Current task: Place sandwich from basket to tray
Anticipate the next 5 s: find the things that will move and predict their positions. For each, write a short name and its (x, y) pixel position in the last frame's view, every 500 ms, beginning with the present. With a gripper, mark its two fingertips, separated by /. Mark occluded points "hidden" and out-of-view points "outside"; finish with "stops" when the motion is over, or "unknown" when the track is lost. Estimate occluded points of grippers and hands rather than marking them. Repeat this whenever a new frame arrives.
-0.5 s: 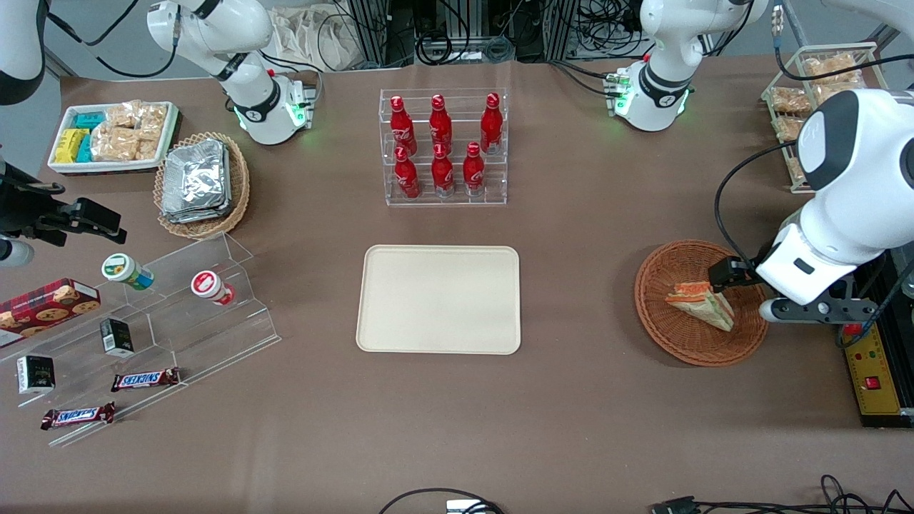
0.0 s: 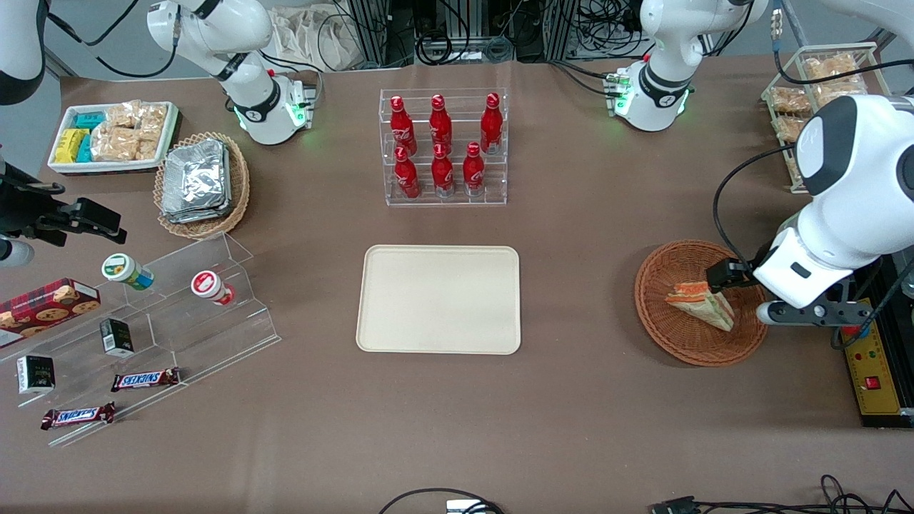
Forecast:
triangular wrapped sandwich: (703, 304) (703, 304) (703, 304) (703, 304) (703, 303) (703, 300) (717, 291) (679, 282) (624, 261) hidden hidden
gripper: (715, 288)/(770, 288) (698, 294)/(745, 281) (703, 316)/(737, 293) (700, 313)/(731, 290) (696, 309)/(724, 285) (696, 304)/(712, 290) (717, 290)/(726, 285) (685, 279)/(694, 276) (598, 260)/(607, 260) (526, 281)/(534, 282) (494, 288)/(502, 290)

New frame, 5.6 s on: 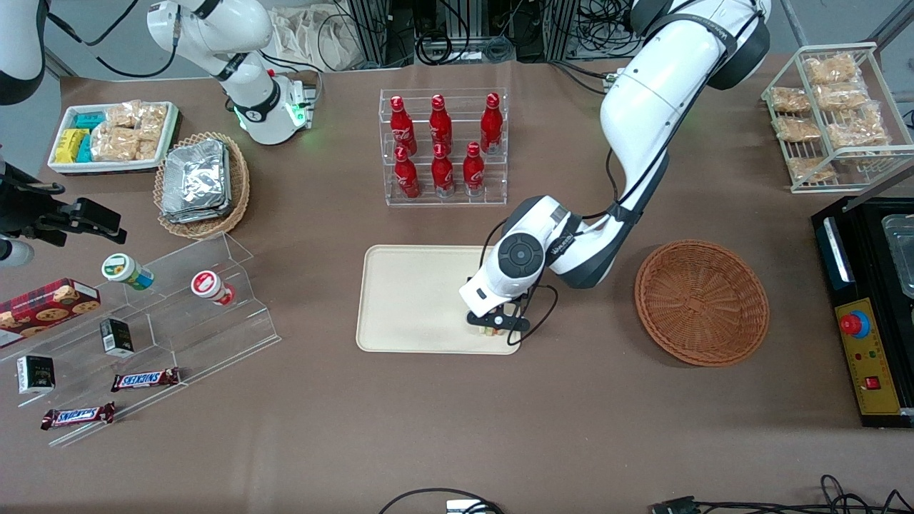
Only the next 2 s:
gripper: (489, 296)/(497, 297) (476, 297)/(508, 301) (505, 270)/(547, 274) (570, 254)/(614, 252) (637, 255)/(684, 252)

